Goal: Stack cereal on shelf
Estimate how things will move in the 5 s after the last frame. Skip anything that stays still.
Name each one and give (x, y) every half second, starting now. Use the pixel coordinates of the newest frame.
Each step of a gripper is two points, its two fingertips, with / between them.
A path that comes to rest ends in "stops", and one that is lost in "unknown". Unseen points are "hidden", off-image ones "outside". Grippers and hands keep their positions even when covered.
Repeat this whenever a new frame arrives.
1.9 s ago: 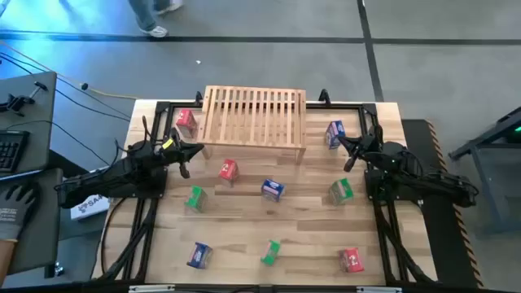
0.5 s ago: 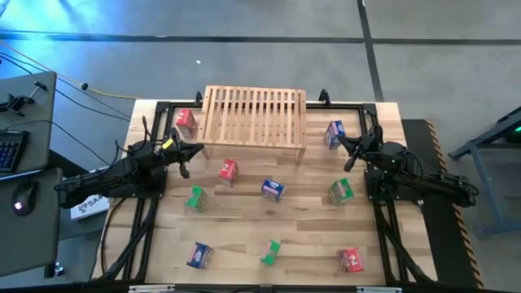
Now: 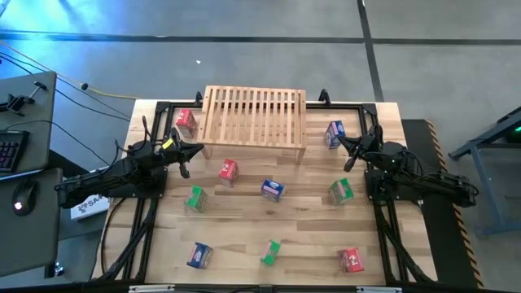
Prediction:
robot's right gripper: (338, 137)/(338, 137) (338, 137)/(338, 137) (338, 137)/(338, 137) (337, 139)/(337, 139) (349, 139)/(349, 139) (333, 144)/(333, 144) (328, 169)/(330, 167) (335, 194)/(349, 186) (338, 192)/(352, 187) (338, 192)/(354, 187) (334, 193)/(345, 190)

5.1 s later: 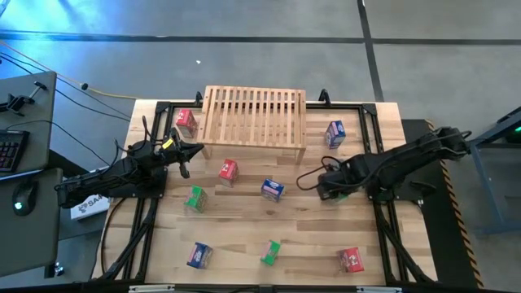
green cereal box: (339, 191) (318, 174) (295, 143) (277, 100) (281, 101) (285, 102) (286, 103) (287, 102) (281, 100) (273, 100) (271, 99)
robot's right gripper: (331, 194)/(339, 191) (320, 191)/(326, 189) (291, 131)/(295, 125) (288, 105)/(290, 99) (293, 105)/(295, 99) (285, 104)/(290, 93) (291, 103)/(293, 94) (302, 116)/(302, 115) (290, 108)/(290, 108) (283, 106)/(283, 106) (272, 116)/(272, 116)

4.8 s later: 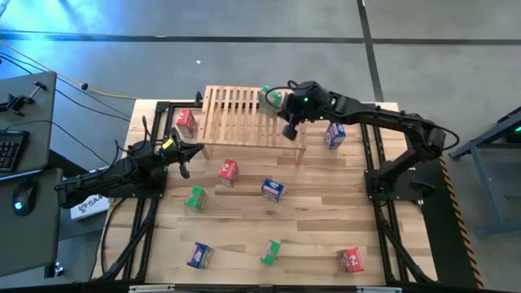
green cereal box: (270, 100) (271, 97) (265, 92) (263, 90) stops
robot's right gripper: (277, 114)/(277, 114) (274, 114)/(274, 114) (273, 103)/(273, 103) (276, 96)/(276, 96) (262, 103)/(262, 103) (265, 97)/(265, 97) (268, 94)/(268, 94) (269, 93)/(269, 93) (276, 99)/(277, 99) (324, 128)/(334, 121) (331, 130)/(345, 126)

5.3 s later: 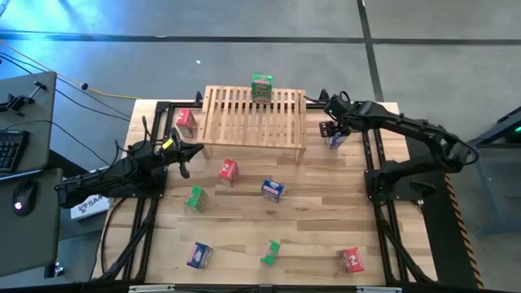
blue cereal box: (336, 134) (335, 134) (333, 133) (332, 133) (330, 131) (332, 117) (317, 101) (294, 97) (287, 95) stops
robot's right gripper: (330, 131)/(344, 129) (327, 130)/(341, 128) (328, 127)/(343, 125) (325, 131)/(339, 128) (324, 130)/(332, 128) (329, 119)/(338, 115) (313, 105)/(319, 97) (290, 99)/(293, 90) (286, 97)/(289, 88) (281, 89)/(287, 75) (305, 100)/(306, 98)

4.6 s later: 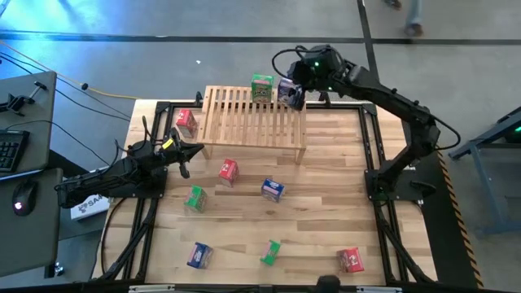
robot's left gripper: (204, 146)/(204, 146) (204, 146)/(204, 146) (204, 146)/(204, 146) (204, 146)/(204, 146) (204, 146)/(204, 146) (204, 146)/(204, 146) (203, 144)/(203, 144) (203, 144)/(203, 144) (191, 136)/(191, 136) (188, 129)/(188, 129) (196, 128)/(196, 128)
robot's right gripper: (282, 89)/(287, 75) (304, 102)/(304, 102) (299, 96)/(299, 96) (296, 93)/(297, 93) (301, 94)/(301, 94) (309, 126)/(309, 126) (316, 148)/(316, 148) (317, 155)/(317, 155) (321, 157)/(321, 157) stops

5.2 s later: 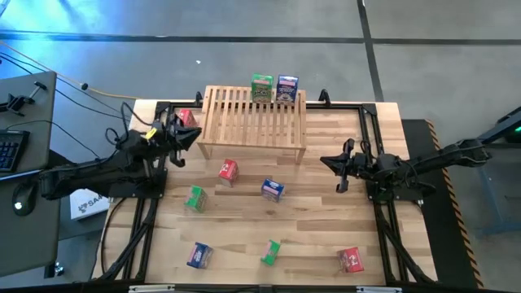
red cereal box: (229, 173) (229, 173) (229, 173) (229, 173) (229, 173) (229, 173) (229, 173) (229, 173) (228, 173) (234, 168) (241, 163)
robot's left gripper: (202, 129)/(202, 130) (215, 140)/(215, 140) (220, 158)/(221, 161) (228, 169)/(233, 176) (221, 174)/(232, 180) (217, 168)/(229, 175) (219, 166)/(231, 172) (222, 165)/(233, 172) (225, 165)/(232, 170) (229, 169)/(233, 175) (229, 156)/(231, 163)

